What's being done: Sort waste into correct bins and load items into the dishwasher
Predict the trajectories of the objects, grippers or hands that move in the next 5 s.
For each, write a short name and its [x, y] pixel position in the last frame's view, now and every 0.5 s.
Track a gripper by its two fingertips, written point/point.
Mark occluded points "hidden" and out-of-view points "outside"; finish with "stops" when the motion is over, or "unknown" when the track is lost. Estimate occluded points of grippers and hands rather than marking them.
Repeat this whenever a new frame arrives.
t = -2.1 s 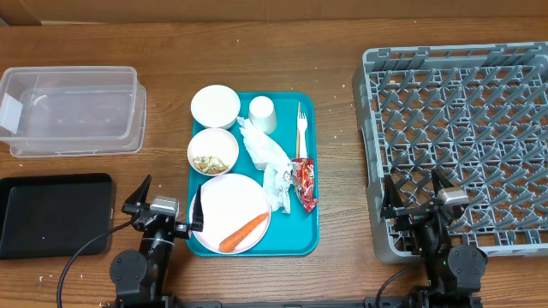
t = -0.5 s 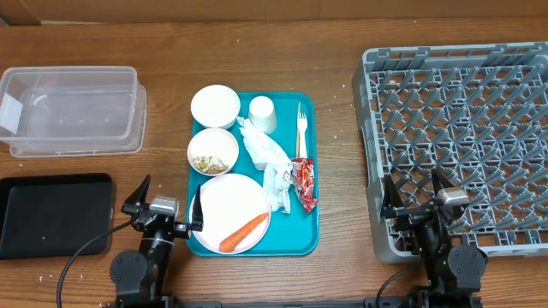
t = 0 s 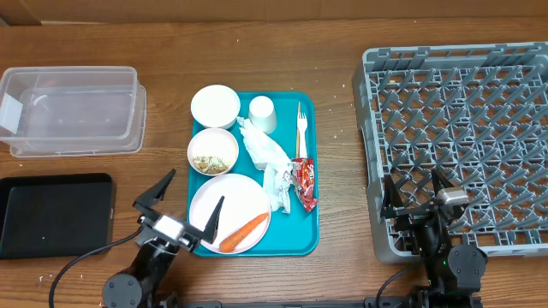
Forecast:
orange carrot: [242, 234] [242, 234] [242, 234] [242, 234] [242, 234] [242, 234] [238, 230] [234, 229] [213, 206] [140, 172] [71, 187]
robot's left gripper: [176, 170]/[221, 196] [179, 141]/[222, 169] [207, 151]/[244, 164] [216, 194]/[260, 203] [219, 215]/[259, 225] [221, 223]/[255, 233] [225, 224]/[248, 231] [228, 228]/[239, 231] [234, 210]/[242, 212] [124, 160]/[131, 155] [49, 204]/[51, 195]

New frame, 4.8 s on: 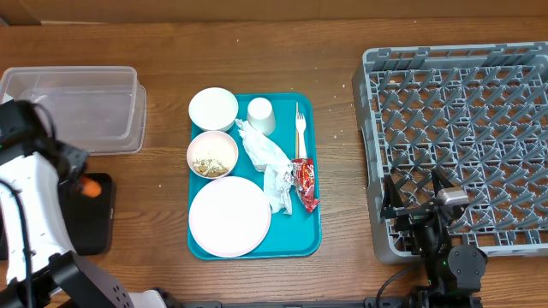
orange carrot: [75, 178] [64, 201] [60, 223] [54, 237] stops
robot's left gripper: [69, 184]/[73, 176] [47, 219]/[47, 211] [47, 233]/[47, 207] [40, 187]/[51, 154] [175, 128]/[214, 117] [214, 151]/[242, 152] [217, 158]/[239, 160] [223, 155]/[240, 157] [225, 156]/[239, 158] [234, 158]/[235, 158] [231, 155]/[232, 155]

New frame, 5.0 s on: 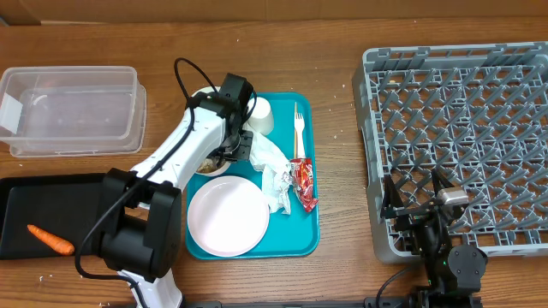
small pink bowl: [210, 152] [206, 151] [172, 115] [102, 147] [62, 173] [66, 192] [64, 194] [66, 186] [66, 185] [60, 187] [55, 188]
rice and food scraps: [208, 157] [205, 155] [170, 121] [101, 151] [60, 178] [63, 203] [62, 214] [66, 214] [71, 215] stops
robot's left gripper: [231, 155]/[232, 155] [230, 153]/[230, 153] [197, 110]/[197, 110] [120, 125]/[120, 125] [53, 141]/[53, 141] [59, 169]/[59, 168] [47, 177]/[47, 177] [50, 169]/[49, 169] [50, 165]/[50, 165] [36, 174]/[36, 174] [36, 173]/[36, 173]

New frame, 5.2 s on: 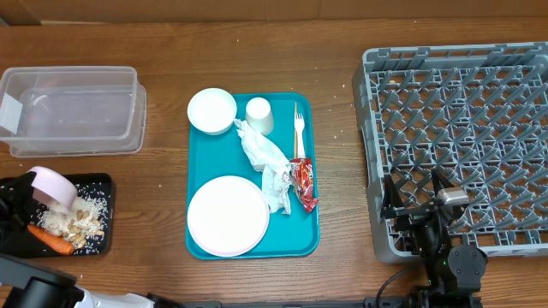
small pink bowl: [53, 189] [50, 182] [50, 179] [59, 179] [76, 169] [144, 143] [206, 142] [210, 154] stops
robot's left gripper: [34, 174]/[34, 174] [29, 169]/[29, 169] [27, 167]/[27, 167] [32, 169]/[32, 169] [51, 155]/[50, 155] [155, 127]/[155, 127] [230, 134]/[230, 134] [230, 143]/[232, 142] [221, 145]/[230, 143] [196, 89]/[238, 89] [201, 89]/[239, 93]

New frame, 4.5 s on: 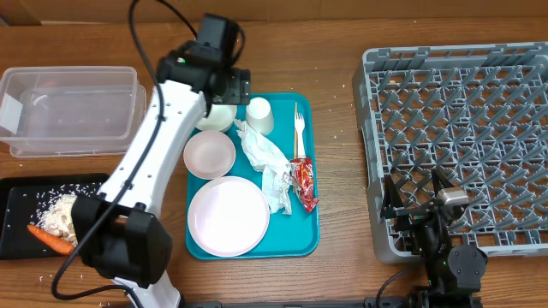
folded white napkin: [258, 147] [258, 147] [258, 147] [258, 147] [258, 147] [258, 147] [258, 147] [258, 147] [256, 147] [228, 115] [172, 120]
robot's left gripper: [196, 89]/[238, 89] [202, 90]/[240, 94] [210, 103]/[246, 105] [209, 106]/[245, 99] [240, 157]/[273, 151] [243, 162]/[269, 152] [250, 164]/[262, 158] [255, 163]/[255, 163] [256, 151]/[256, 151] [213, 119]/[213, 119] [88, 86]/[89, 86]

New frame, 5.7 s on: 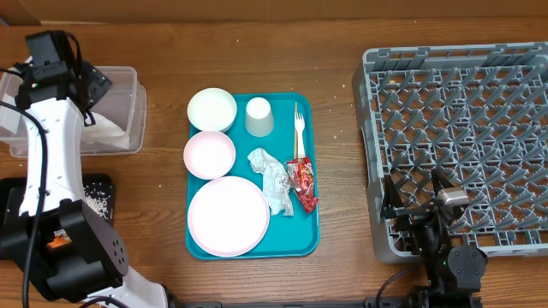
crumpled white napkin: [273, 181] [273, 181] [273, 181] [273, 181] [273, 181] [273, 181] [271, 176] [212, 149] [187, 141] [134, 128] [84, 115]
red snack wrapper: [302, 183] [302, 183] [302, 183] [302, 183] [302, 183] [302, 183] [301, 183] [257, 159] [249, 155] stops
robot's left gripper: [63, 117]/[94, 84] [179, 124]/[220, 105] [252, 168]/[290, 159] [245, 166]/[275, 156] [254, 168]/[280, 160] [260, 170]/[269, 166] [262, 162]/[262, 162] [199, 129]/[199, 129] [177, 125]/[177, 125] [43, 65]/[43, 65] [57, 89]/[74, 59]

